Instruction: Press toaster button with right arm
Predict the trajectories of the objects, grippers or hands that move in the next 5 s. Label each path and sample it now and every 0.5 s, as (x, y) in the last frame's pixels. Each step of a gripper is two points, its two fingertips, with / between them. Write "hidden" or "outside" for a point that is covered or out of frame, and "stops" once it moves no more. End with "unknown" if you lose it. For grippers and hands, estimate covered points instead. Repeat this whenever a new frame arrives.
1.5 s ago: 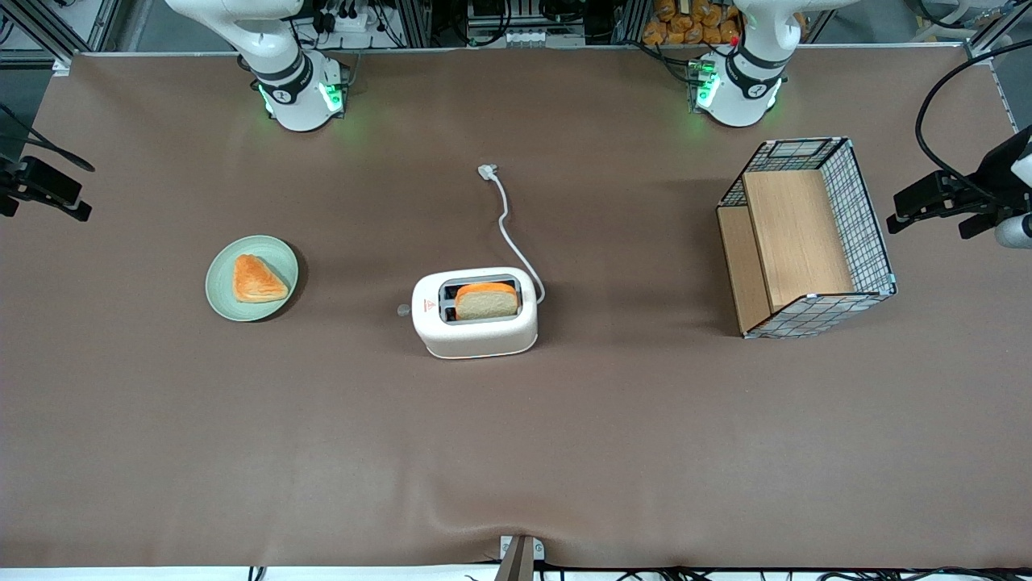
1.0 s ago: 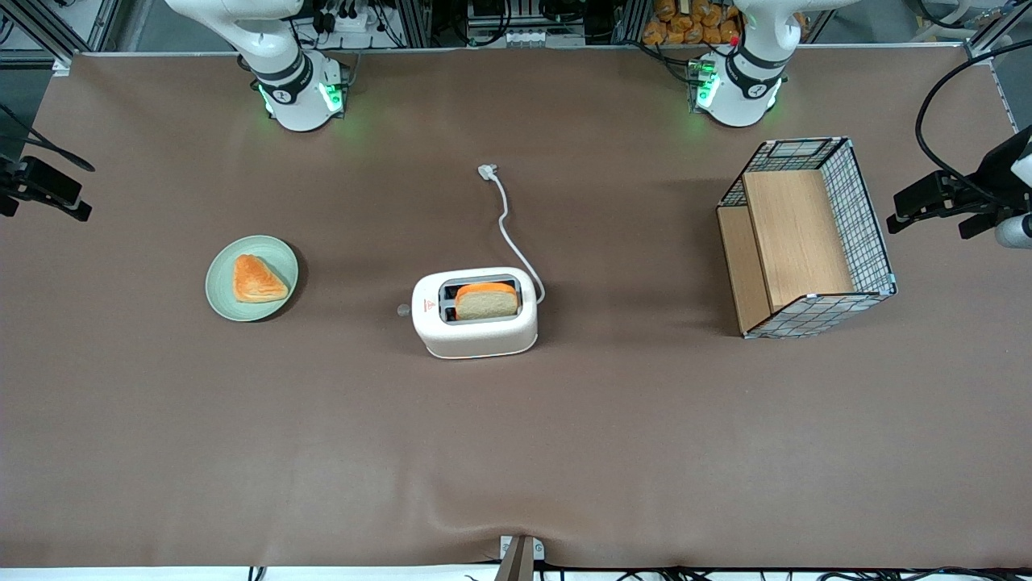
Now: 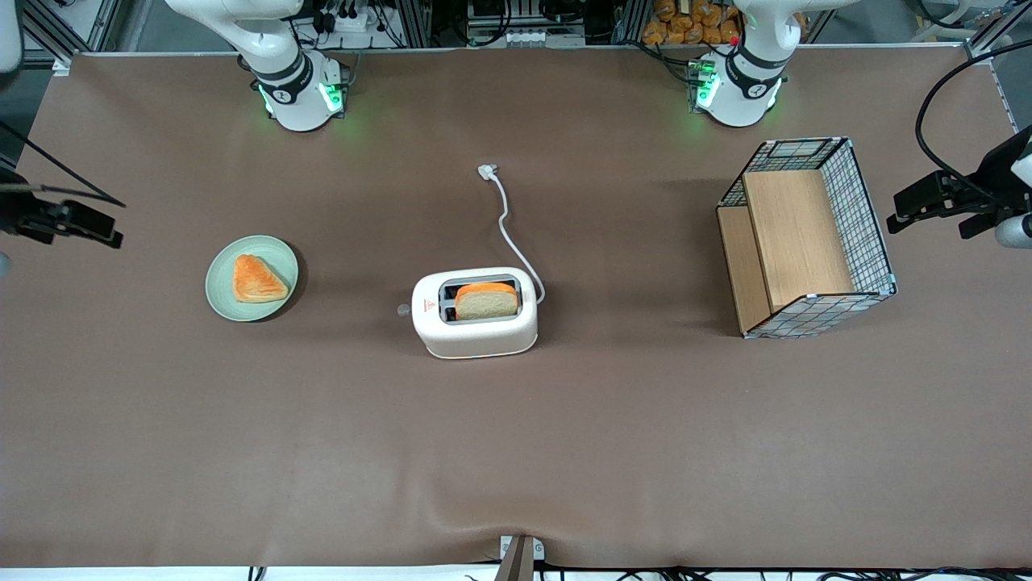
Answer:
gripper: (56, 239)/(118, 242) (134, 278)/(186, 278) (245, 291)/(267, 288) (337, 297)/(337, 297) (376, 308)/(377, 308) (386, 316)/(386, 316) (395, 312)/(396, 312) (396, 310)/(396, 310) (399, 308)/(400, 308) (401, 311)/(401, 311) (404, 318)/(404, 318)

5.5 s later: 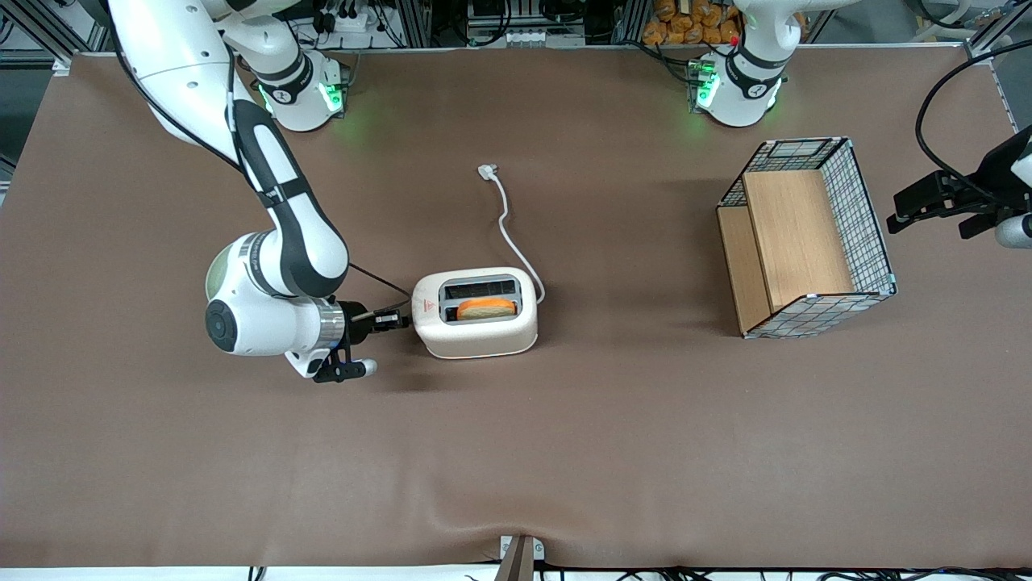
gripper: (406, 322)/(407, 322) (407, 323)/(407, 323) (407, 324)/(408, 324) (406, 325)/(406, 324) (406, 324)/(406, 324) (407, 323)/(408, 323) (397, 320)/(399, 320) (331, 325)/(358, 316) (247, 331)/(294, 316) (139, 304)/(198, 289) (51, 216)/(121, 217)

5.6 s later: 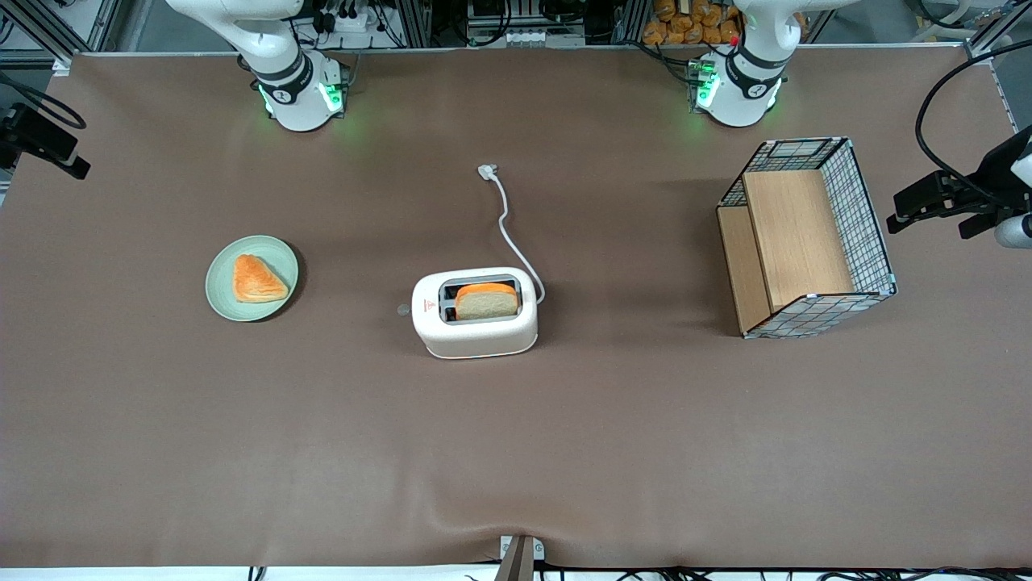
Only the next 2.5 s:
gripper: (18, 165)/(86, 174) (5, 167)/(75, 179) (7, 168)/(77, 179) (10, 170)/(80, 181) (17, 176)/(86, 187) (32, 190)/(99, 201)

